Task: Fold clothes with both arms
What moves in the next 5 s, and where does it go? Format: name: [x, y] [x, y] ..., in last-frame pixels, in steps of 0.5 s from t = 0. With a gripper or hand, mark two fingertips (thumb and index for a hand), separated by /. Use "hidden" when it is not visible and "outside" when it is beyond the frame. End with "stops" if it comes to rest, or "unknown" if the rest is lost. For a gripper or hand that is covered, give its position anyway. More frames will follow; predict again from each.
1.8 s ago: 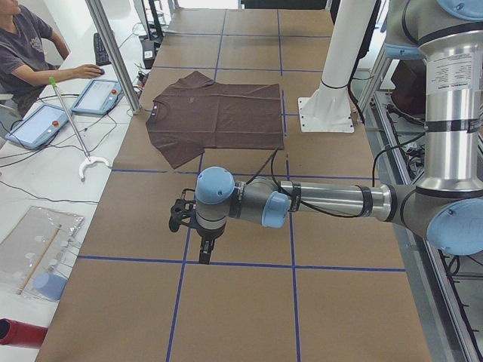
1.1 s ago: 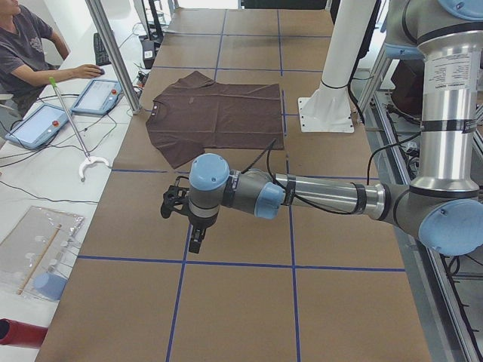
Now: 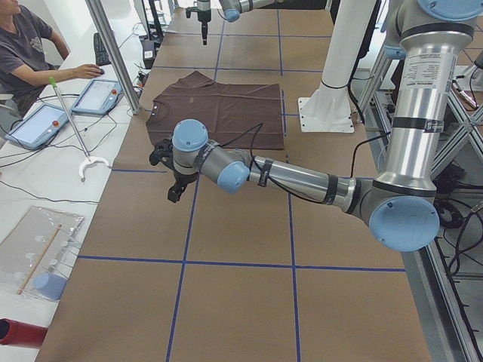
human hand on the left: [97, 68]/[104, 71] [83, 53]/[90, 57] [70, 44]/[75, 46] [56, 44]/[59, 43] [51, 44]/[54, 41] stops
robot's right gripper: [202, 50]/[202, 44] [191, 66]/[191, 59] [195, 75]/[195, 68] [196, 77]/[196, 70] [195, 75]/[195, 74] [195, 74]/[195, 74] [195, 76]/[195, 70] [195, 77]/[196, 69] [195, 77]/[196, 71] [195, 75]/[195, 74] [191, 74]/[191, 74]

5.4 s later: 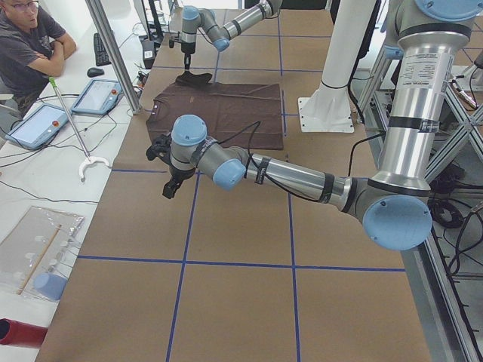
human hand on the left: [51, 44]/[54, 41] [51, 44]/[54, 41] [51, 44]/[54, 41] [51, 41]/[54, 38] [49, 29]/[51, 24] [48, 17]/[48, 9] stops
robot's left gripper: [171, 195]/[186, 176] [171, 194]/[186, 175] [170, 189]/[183, 169] [173, 161]/[181, 143] [165, 159]/[169, 143] [165, 168]/[169, 153] [169, 169]/[172, 155] [170, 170]/[173, 156] [171, 170]/[174, 157] stops
robot's right gripper: [186, 79]/[186, 79] [186, 91]/[186, 90] [185, 93]/[186, 86] [194, 75]/[198, 67] [210, 54]/[212, 45] [214, 51]/[216, 43] stops

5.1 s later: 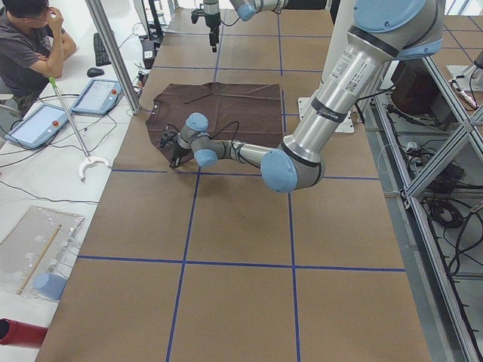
robot's left gripper: [171, 167]/[173, 161] [172, 167]/[173, 161] [172, 166]/[174, 159] [173, 170]/[175, 158] [173, 170]/[175, 159] [173, 169]/[175, 159] [174, 169]/[176, 160] [174, 168]/[176, 161] [175, 165]/[175, 163] [176, 157]/[176, 156] [181, 130]/[181, 130]

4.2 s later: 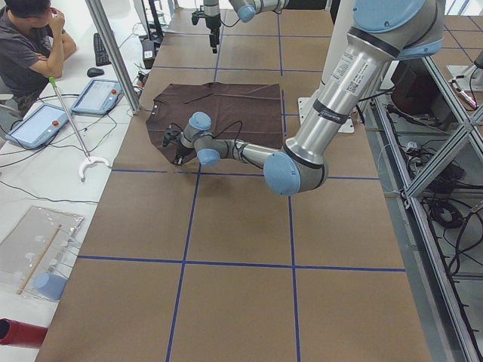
robot's left gripper: [175, 164]/[175, 162] [178, 149]/[178, 149] [184, 123]/[184, 123] [188, 118]/[188, 118] [188, 115]/[188, 114] [192, 117]/[193, 107] [212, 119]/[215, 104] [236, 128]/[240, 113] [241, 132]/[245, 116] stops
robot's right gripper: [215, 55]/[218, 47] [216, 54]/[218, 46] [216, 54]/[218, 46] [216, 55]/[218, 47] [216, 55]/[218, 48] [219, 55]/[222, 48] [246, 68]/[248, 60] [272, 82]/[273, 74] [281, 86]/[282, 78] [275, 87]/[277, 79] [271, 88]/[273, 80]

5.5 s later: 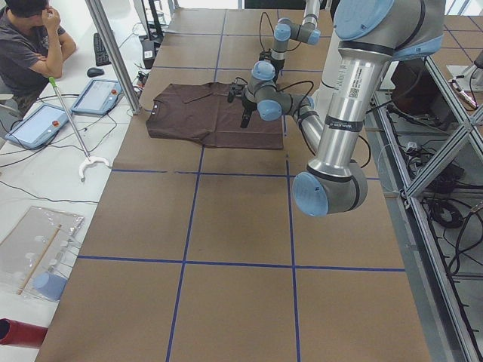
robot's left gripper: [242, 127]/[246, 112] [242, 126]/[246, 111] [242, 125]/[246, 110] [242, 125]/[246, 110] [242, 125]/[246, 109] [242, 124]/[246, 109] [242, 124]/[246, 109] [241, 124]/[246, 108] [242, 125]/[246, 109] [268, 130]/[265, 115] [282, 140]/[276, 127]

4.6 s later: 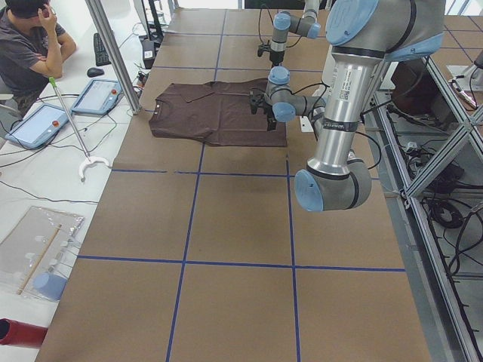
dark brown T-shirt: [220, 112] [220, 112] [220, 112] [220, 112] [220, 112] [220, 112] [221, 111] [227, 109] [241, 107] [246, 109] [236, 112]
human hand on the left: [39, 11]/[45, 5] [40, 11]/[44, 6] [40, 11]/[44, 6] [40, 11]/[44, 5] [40, 11]/[44, 5] [43, 19]/[48, 13] [47, 27]/[52, 23] [50, 36]/[54, 34] [51, 44]/[54, 42] stops
robot's left gripper: [272, 131]/[268, 116] [282, 142]/[276, 129] [284, 147]/[278, 135] [285, 150]/[279, 138] [286, 150]/[281, 140] [285, 147]/[283, 143] [284, 139]/[284, 139] [289, 123]/[288, 122] [306, 105]/[306, 105] [304, 102]/[303, 101] [270, 110]/[269, 109]
robot's right gripper: [272, 83]/[272, 83] [270, 83]/[270, 83] [270, 83]/[270, 83] [269, 83]/[269, 82] [268, 82]/[268, 82] [268, 82]/[268, 82] [268, 81]/[268, 81] [276, 74]/[276, 74] [296, 62]/[296, 62] [287, 62]/[287, 62] [255, 62]/[256, 62]

